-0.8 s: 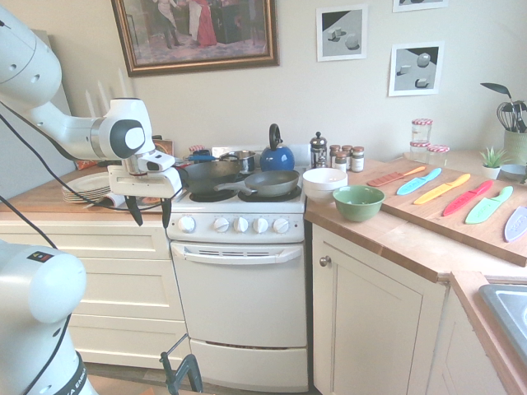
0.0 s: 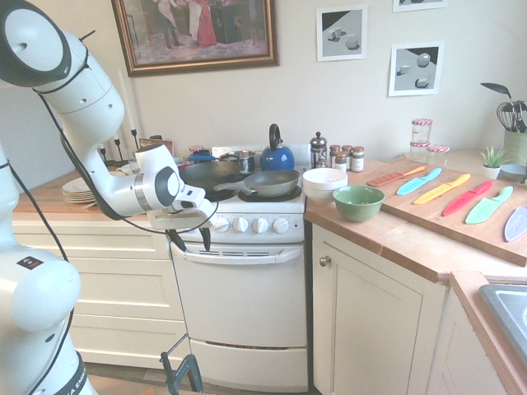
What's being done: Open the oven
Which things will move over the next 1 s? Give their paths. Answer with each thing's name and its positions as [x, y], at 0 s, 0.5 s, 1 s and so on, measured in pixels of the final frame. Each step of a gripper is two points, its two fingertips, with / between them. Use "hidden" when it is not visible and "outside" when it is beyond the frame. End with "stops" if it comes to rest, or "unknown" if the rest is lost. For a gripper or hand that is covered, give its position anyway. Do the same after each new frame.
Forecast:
robot gripper: [184, 251]/[207, 251] [205, 251]/[226, 251] [210, 276]/[231, 276]

